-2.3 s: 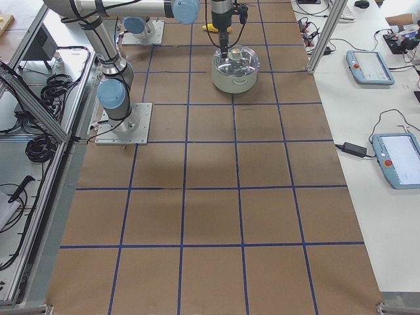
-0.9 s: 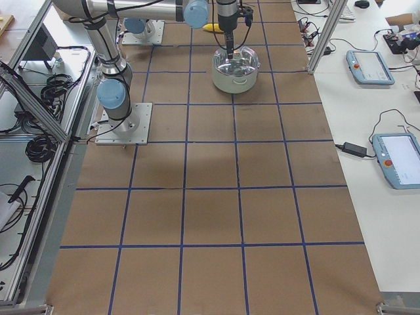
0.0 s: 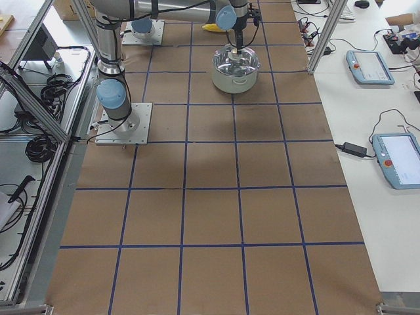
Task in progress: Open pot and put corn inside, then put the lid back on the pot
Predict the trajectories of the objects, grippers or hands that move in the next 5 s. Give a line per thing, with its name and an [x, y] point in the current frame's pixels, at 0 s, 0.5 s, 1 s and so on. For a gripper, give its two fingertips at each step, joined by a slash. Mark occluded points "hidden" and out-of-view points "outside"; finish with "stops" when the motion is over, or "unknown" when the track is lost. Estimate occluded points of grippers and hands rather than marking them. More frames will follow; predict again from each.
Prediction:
glass pot lid: [236, 60] [236, 60] [236, 60] [236, 60] [236, 60] [237, 57] [239, 52] [235, 51] [225, 54] [219, 55] [212, 56]
yellow corn cob: [217, 28] [217, 28] hidden hidden hidden hidden hidden [218, 22] [221, 18] [224, 18] [227, 18]
robot's left gripper: [226, 2]/[224, 10] [226, 7]/[222, 14] [223, 13]/[220, 20] [222, 17]/[220, 24] [222, 21]/[220, 28] [224, 22]/[221, 29] [223, 25]/[222, 28] [224, 21]/[224, 23] [225, 12]/[225, 13] [229, 7]/[229, 9] [232, 17]/[232, 19]
robot's right gripper: [238, 43]/[239, 54] [238, 46]/[239, 57] [238, 48]/[239, 58] [236, 50]/[237, 59] [236, 52]/[237, 59] [236, 52]/[237, 58] [238, 44]/[239, 50] [239, 42]/[240, 48] [221, 44]/[221, 51] [213, 45]/[213, 52] [213, 45]/[213, 51]

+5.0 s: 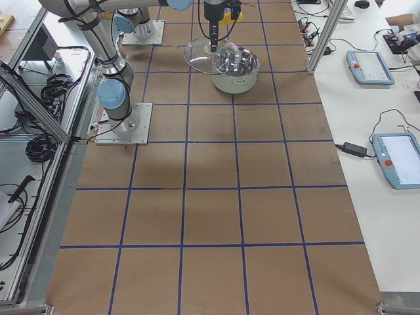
glass pot lid: [212, 56] [217, 59] [220, 59] [221, 59] [222, 58] [224, 58] [226, 58] [234, 53] [235, 55] [237, 56] [238, 57]
yellow corn cob: [227, 18] [235, 32] [238, 45] [237, 56] [236, 68] stops
robot's left gripper: [232, 18]/[233, 21] [243, 34]/[242, 36] [245, 45]/[244, 47] [247, 52]/[246, 54] [246, 49]/[243, 58] [249, 40]/[246, 51] [249, 12]/[246, 21] outside/[223, 1] outside outside outside
robot's right gripper: [213, 45]/[214, 52] [219, 48]/[219, 55] [222, 48]/[222, 55] [222, 47]/[223, 54] [223, 47]/[223, 54] [223, 47]/[223, 54] [226, 48]/[226, 54] [235, 43]/[235, 49] [238, 45]/[239, 51] stops

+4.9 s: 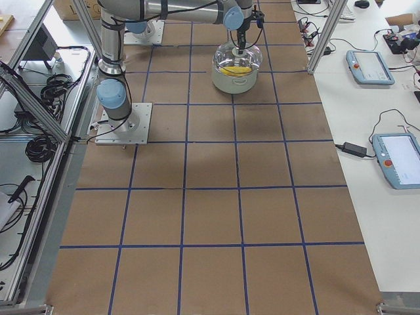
robot's right gripper: [240, 48]/[241, 54] [238, 50]/[239, 56] [237, 51]/[239, 56] [237, 50]/[238, 56] [236, 51]/[238, 56] [236, 51]/[238, 56] [236, 47]/[239, 57] [243, 46]/[246, 56] [249, 45]/[251, 57] [241, 49]/[241, 62] [222, 49]/[221, 63]

